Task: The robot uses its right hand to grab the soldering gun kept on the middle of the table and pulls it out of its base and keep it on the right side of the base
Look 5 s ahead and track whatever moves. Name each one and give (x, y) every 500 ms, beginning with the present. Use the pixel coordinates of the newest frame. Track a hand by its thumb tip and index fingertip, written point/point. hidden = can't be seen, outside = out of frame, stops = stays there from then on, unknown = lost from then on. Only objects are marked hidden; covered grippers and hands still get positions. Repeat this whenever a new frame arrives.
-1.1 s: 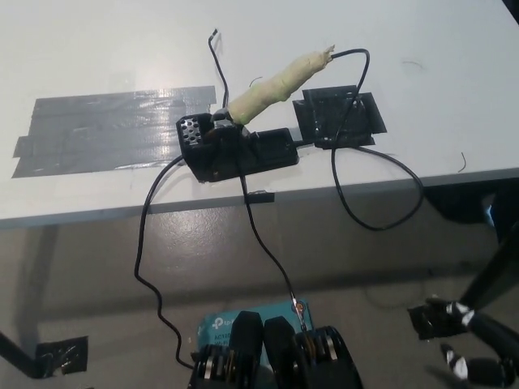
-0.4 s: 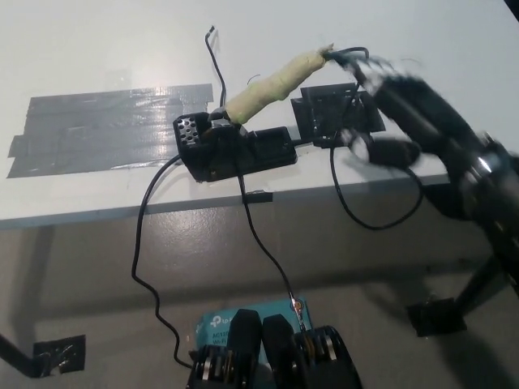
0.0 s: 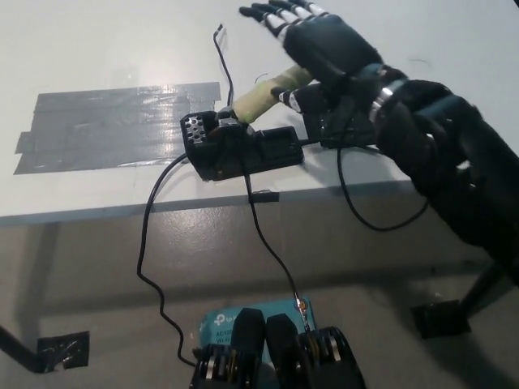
soldering iron with yellow wrapped handle: (272, 90) (272, 90) (272, 90) (272, 90) (280, 92) (289, 79) (311, 43) (341, 47) (392, 105) (396, 133) (397, 143)
right robot hand: (273, 92)/(240, 11) (272, 115)/(208, 41) (295, 139)/(244, 83) (307, 122)/(259, 58) (314, 113)/(268, 59) (323, 91)/(292, 65) (347, 45)/(318, 19) (378, 47)/(356, 25) (418, 113)/(403, 86) (424, 142)/(412, 107) (419, 151)/(407, 102)

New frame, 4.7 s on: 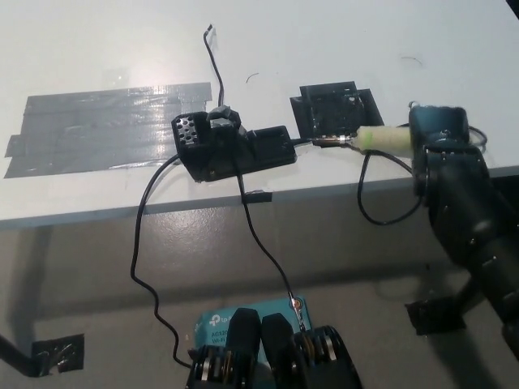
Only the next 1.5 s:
soldering iron with yellow wrapped handle: (397, 141) (397, 144) (400, 149) (403, 152)
right robot hand: (423, 149)/(413, 106) (417, 151)/(403, 99) (426, 130)/(412, 67) (441, 182)/(437, 120)

